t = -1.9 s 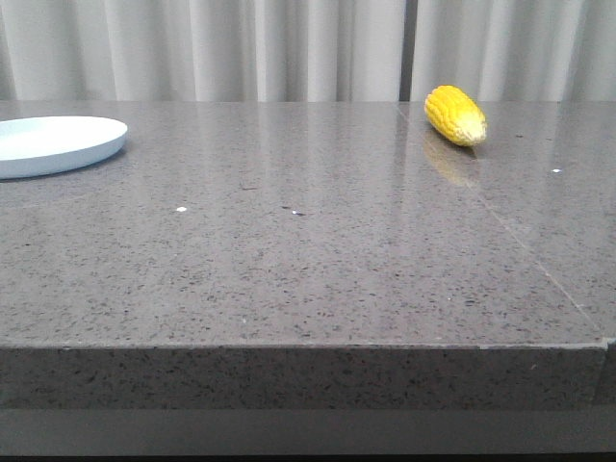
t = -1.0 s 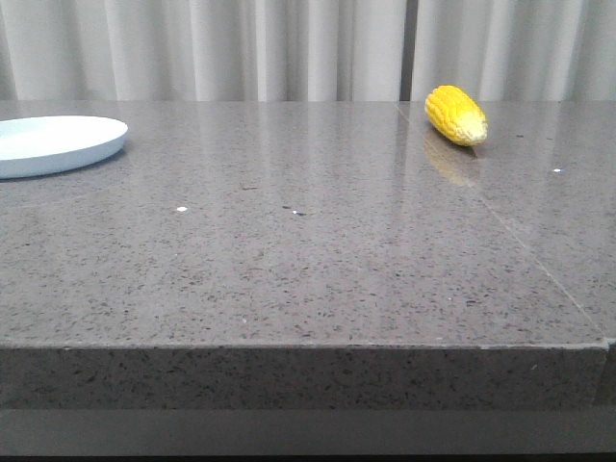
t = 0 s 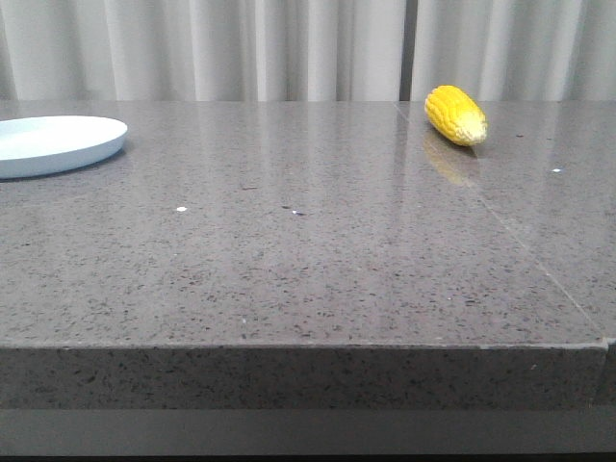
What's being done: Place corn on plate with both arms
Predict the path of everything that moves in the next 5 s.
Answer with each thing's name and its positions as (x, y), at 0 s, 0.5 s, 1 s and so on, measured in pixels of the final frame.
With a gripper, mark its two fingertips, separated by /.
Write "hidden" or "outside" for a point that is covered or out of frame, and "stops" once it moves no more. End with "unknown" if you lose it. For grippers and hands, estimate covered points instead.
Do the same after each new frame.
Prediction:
light blue plate: (29, 146) (29, 146) (29, 146) (29, 146) (29, 146) (29, 146) (29, 146) (29, 146) (36, 126) (148, 85) (243, 122)
left gripper: outside outside outside outside outside outside outside outside outside (105, 59)/(95, 61) (159, 104)/(149, 106)

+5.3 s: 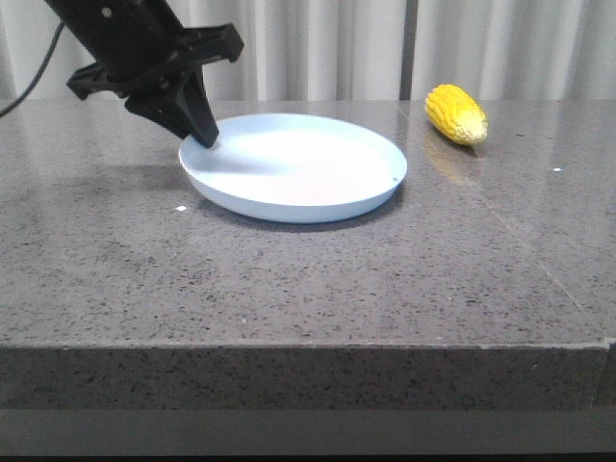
light blue plate: (293, 167) (293, 181) stops
left gripper: (210, 146)/(199, 148) (220, 119)/(187, 124) outside outside outside outside outside outside outside outside outside
right gripper: outside outside outside outside outside outside (525, 19)/(579, 18) (447, 75)/(515, 74) (432, 120)/(485, 115) (441, 123)/(482, 113) outside

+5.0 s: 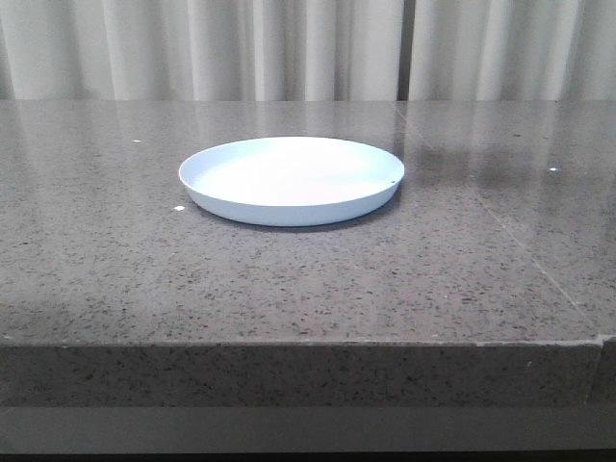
yellow corn cob: hidden (312, 39) (306, 88) (301, 137) (300, 146) stops
right gripper: outside (282, 54)/(343, 44) (291, 44)/(363, 40) (300, 34)/(383, 36) outside outside outside outside outside outside outside

